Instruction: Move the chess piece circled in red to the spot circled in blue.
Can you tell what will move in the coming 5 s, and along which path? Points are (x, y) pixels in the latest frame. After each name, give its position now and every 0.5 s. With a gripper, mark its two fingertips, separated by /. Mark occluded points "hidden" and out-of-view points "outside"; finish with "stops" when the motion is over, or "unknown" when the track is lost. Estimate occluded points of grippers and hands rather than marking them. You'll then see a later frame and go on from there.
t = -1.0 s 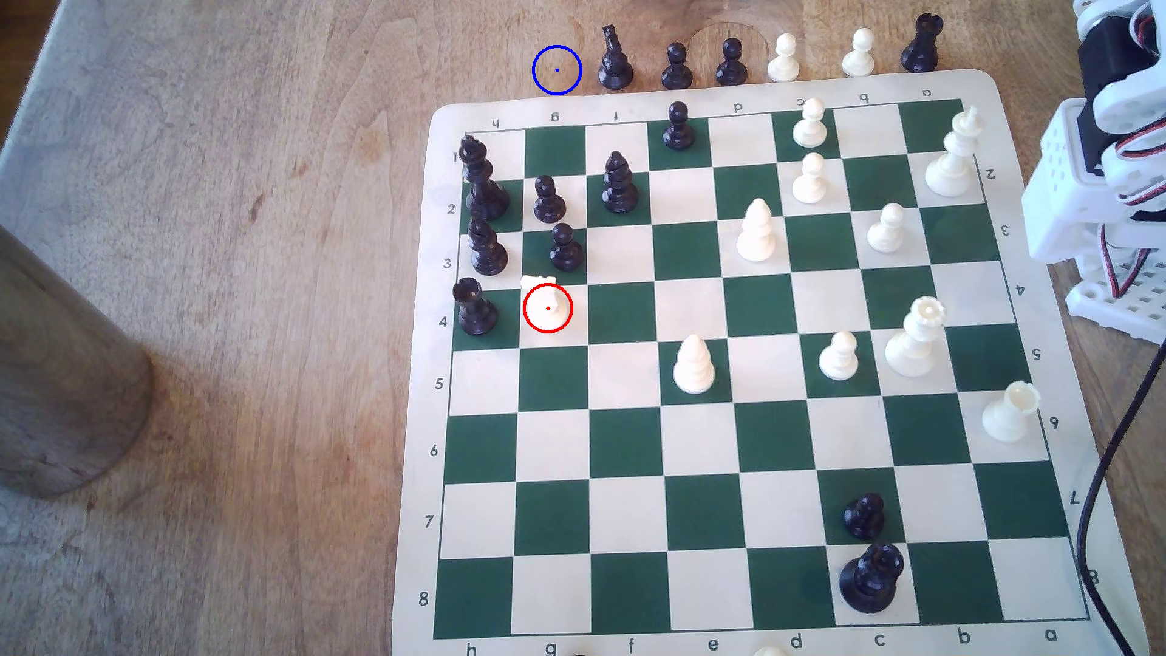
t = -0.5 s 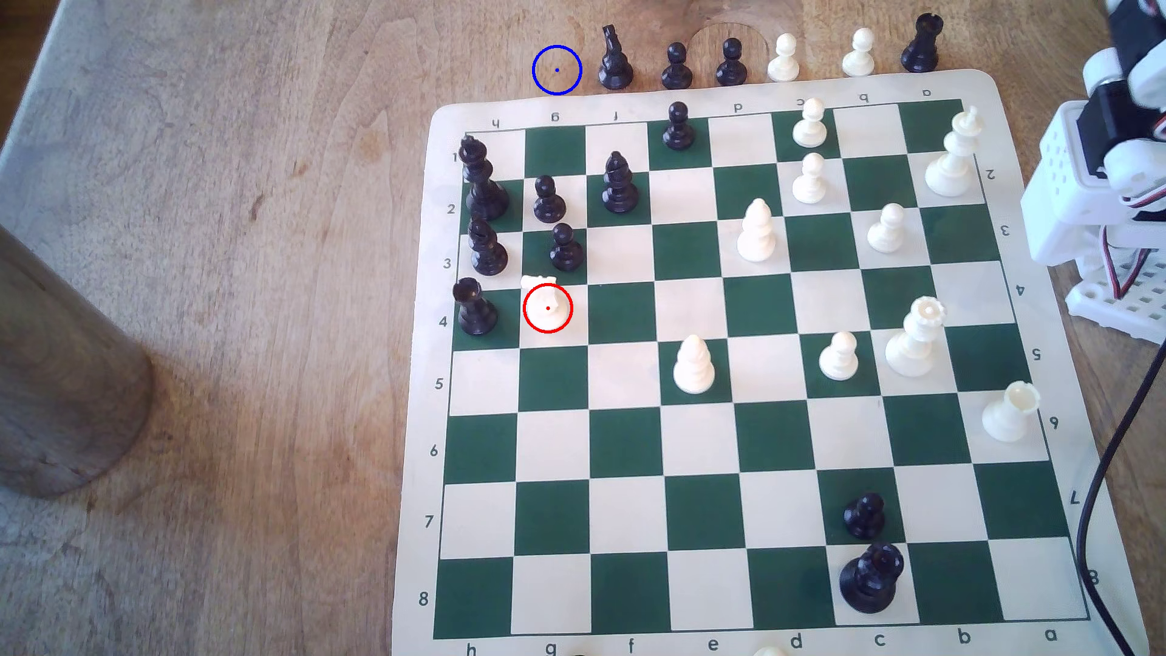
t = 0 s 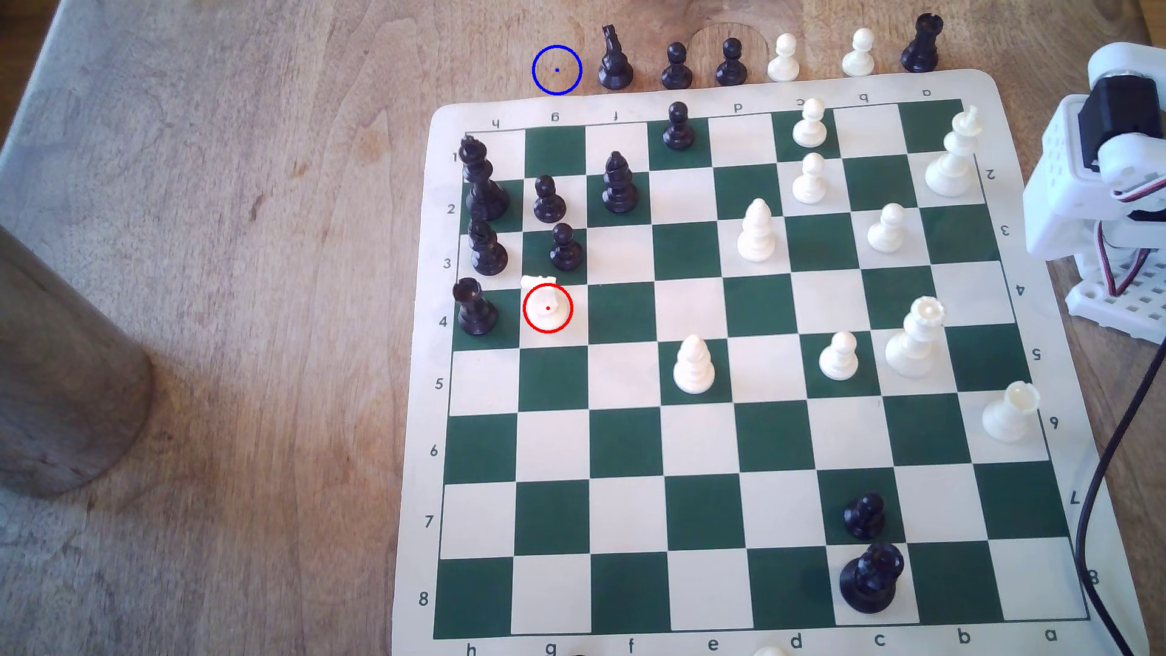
white chess knight: (545, 301) (545, 301) (545, 301) (545, 301) (545, 301) (545, 301) (545, 301) (545, 301) (545, 300) (541, 287) (538, 200)
gripper: outside (713, 15)/(713, 21) (638, 124)/(645, 156) (607, 186)/(609, 224) (594, 258)/(595, 294) (579, 265)/(579, 299) (552, 271)/(551, 308) (531, 267)/(528, 303) (525, 263)/(525, 273) (527, 269)/(526, 276) (502, 178)/(501, 184)

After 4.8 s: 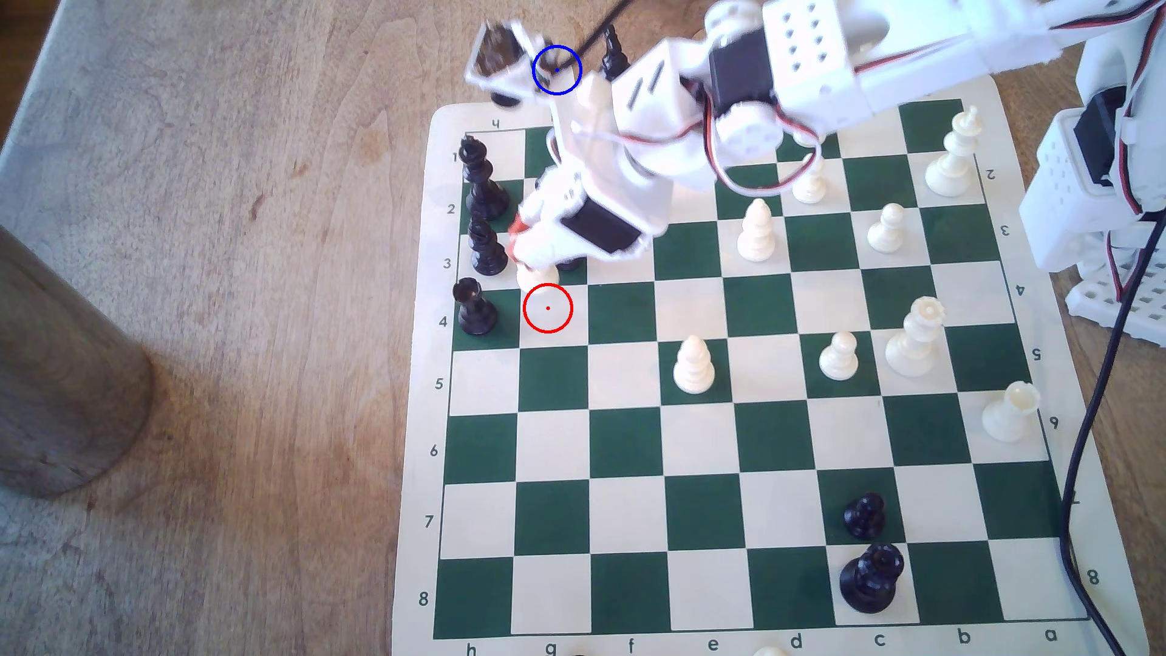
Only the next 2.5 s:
white chess knight: (534, 270) (545, 97) (554, 27) (554, 30) (552, 55) (552, 65)
gripper: (509, 247)/(508, 253) (527, 65)/(524, 70) outside (540, 9)/(537, 13) (528, 27)/(525, 31) (534, 45)/(531, 50)

